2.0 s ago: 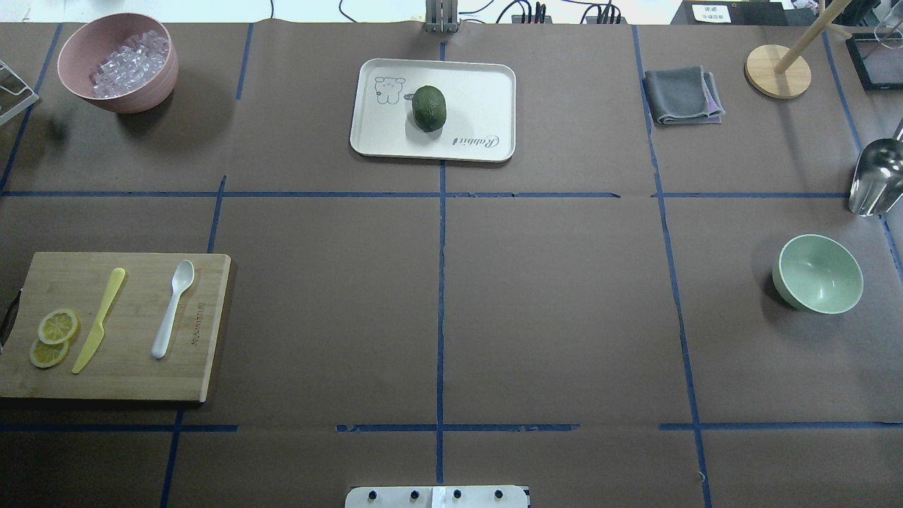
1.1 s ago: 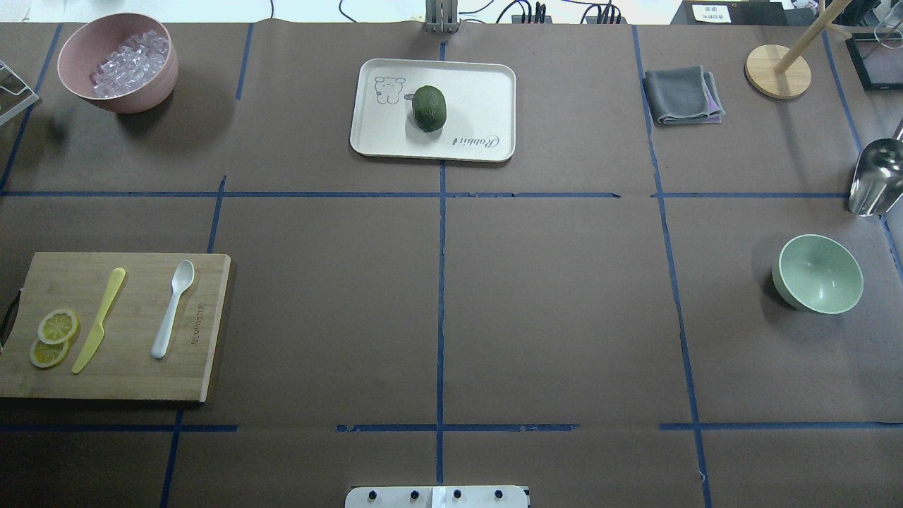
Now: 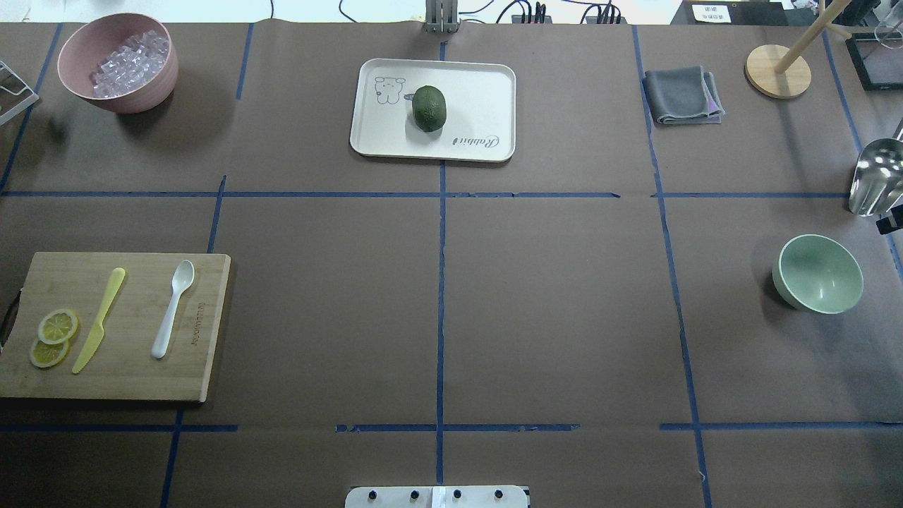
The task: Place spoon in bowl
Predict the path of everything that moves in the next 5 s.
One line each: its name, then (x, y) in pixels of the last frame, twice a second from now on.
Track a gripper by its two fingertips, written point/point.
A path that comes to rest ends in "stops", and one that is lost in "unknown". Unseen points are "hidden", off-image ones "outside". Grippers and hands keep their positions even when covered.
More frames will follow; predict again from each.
light green bowl: (818, 274) (818, 274) (818, 274) (818, 274) (798, 266) (736, 244) (675, 221) (595, 219) (497, 237) (455, 257) (439, 266)
robot's right gripper: (882, 230)/outside (855, 250)/(901, 244) (838, 269)/(881, 262) (836, 276)/(867, 270) (847, 274)/(849, 273) (830, 255)/(832, 254) (721, 219)/(723, 219) (588, 229)/(590, 230) (505, 256)/(508, 257) (489, 269)/(492, 269) (473, 278)/(476, 279)

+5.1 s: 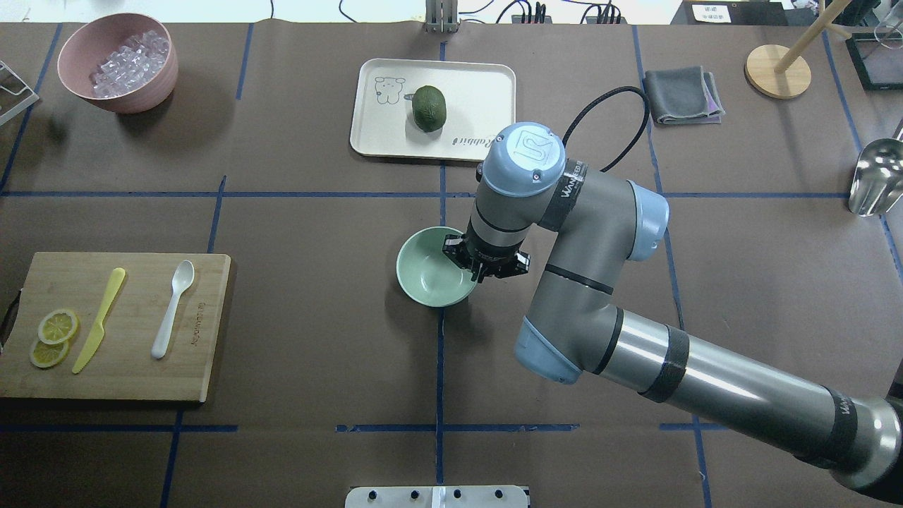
robot's left gripper: outside outside outside outside outside outside/(3, 199) (75, 239)/(128, 251) (111, 264)/(165, 271) (145, 287)/(194, 295) (162, 296)/(193, 301) (166, 297)/(191, 302)
robot's right gripper: (472, 279)/(475, 279) (459, 242)/(501, 254) (545, 153)/(601, 166) (760, 120)/(817, 114) outside outside stops

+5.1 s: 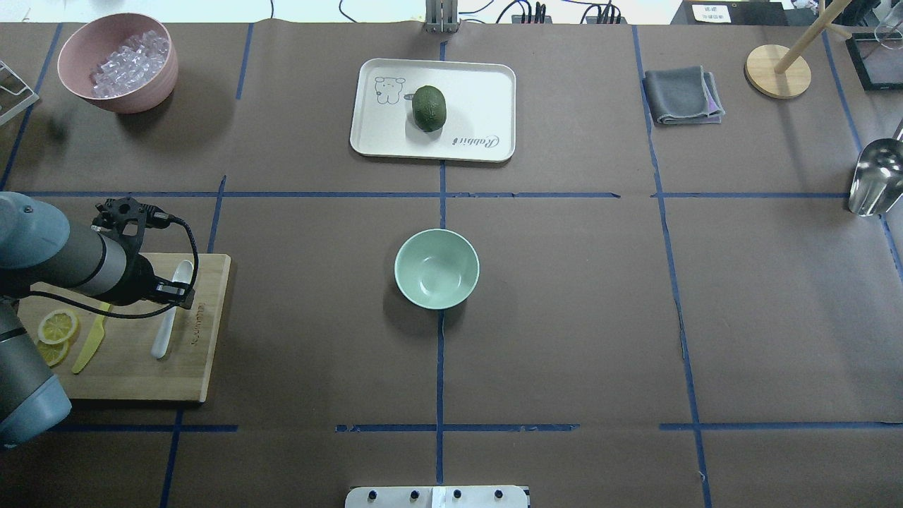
white plastic spoon: (174, 306) (174, 306) (173, 306) (174, 306) (205, 302) (253, 300) (316, 300) (422, 286) stops
robot's left gripper: (166, 297)/(191, 302) (165, 299)/(188, 303) (170, 301)/(183, 303) (175, 300)/(183, 302) (190, 299)/(198, 300) (259, 294)/(267, 296) (359, 289)/(367, 292) (427, 273)/(435, 275) (427, 271)/(447, 277) (393, 259)/(445, 274) (281, 227)/(330, 244)

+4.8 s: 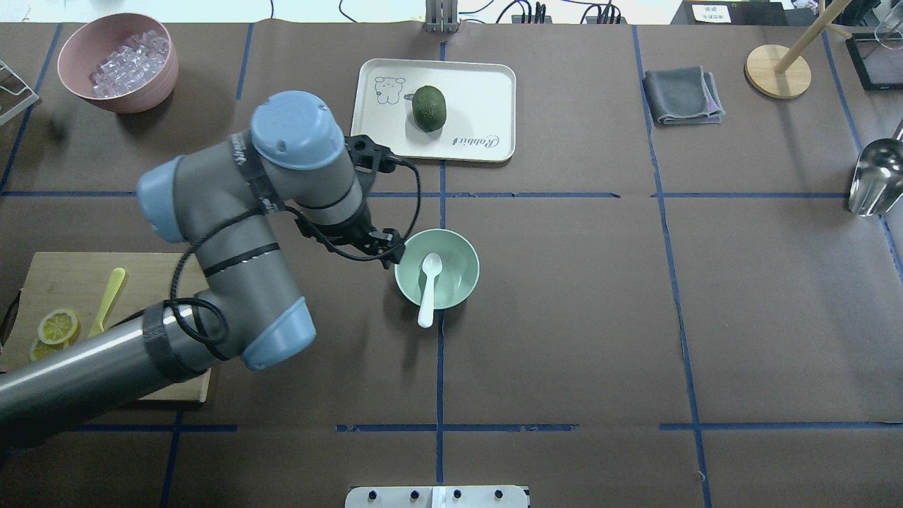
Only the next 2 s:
robot's left gripper: (338, 247)/(389, 262) (186, 197)/(232, 217) outside/(32, 185) outside outside

